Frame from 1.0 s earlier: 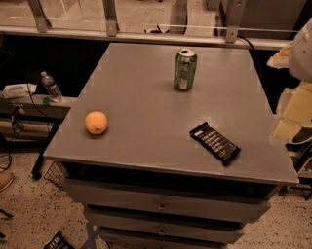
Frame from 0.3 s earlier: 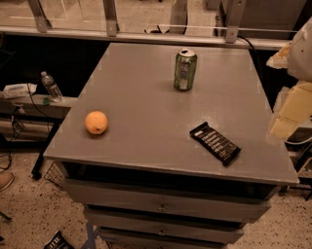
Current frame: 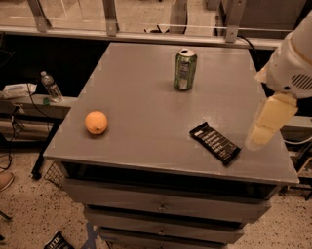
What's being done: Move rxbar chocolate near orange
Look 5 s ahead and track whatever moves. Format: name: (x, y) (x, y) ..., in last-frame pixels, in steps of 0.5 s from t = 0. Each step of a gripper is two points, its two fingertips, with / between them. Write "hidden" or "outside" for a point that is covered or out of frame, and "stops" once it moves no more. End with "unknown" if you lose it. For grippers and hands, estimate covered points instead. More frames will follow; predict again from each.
black rxbar chocolate bar: (215, 143) (215, 143) (215, 143) (215, 143) (215, 143) (214, 144) (215, 125) (207, 125) (180, 125) (155, 133) (140, 135)
robot gripper with yellow fingers: (252, 147)/(256, 78) (222, 162)/(240, 102) (207, 163)/(233, 115) (199, 159)/(230, 123) (200, 154)/(227, 129) (205, 151)/(221, 136) (209, 130)/(221, 120) (201, 130)/(211, 120) (176, 131)/(183, 120) (152, 139)/(156, 127) (138, 141)/(140, 129)

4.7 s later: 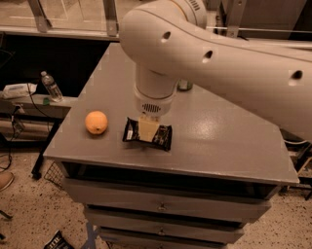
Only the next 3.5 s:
black rxbar chocolate bar: (148, 134) (136, 135) (131, 135) (130, 134) (131, 132) (131, 130) stops
robot gripper with yellow fingers: (146, 141)/(149, 128) (134, 141)/(136, 129) (129, 141)/(132, 129) (129, 142)/(131, 127) (128, 146)/(132, 123) (128, 150)/(132, 119) (127, 157)/(134, 107) (150, 149)/(160, 98)

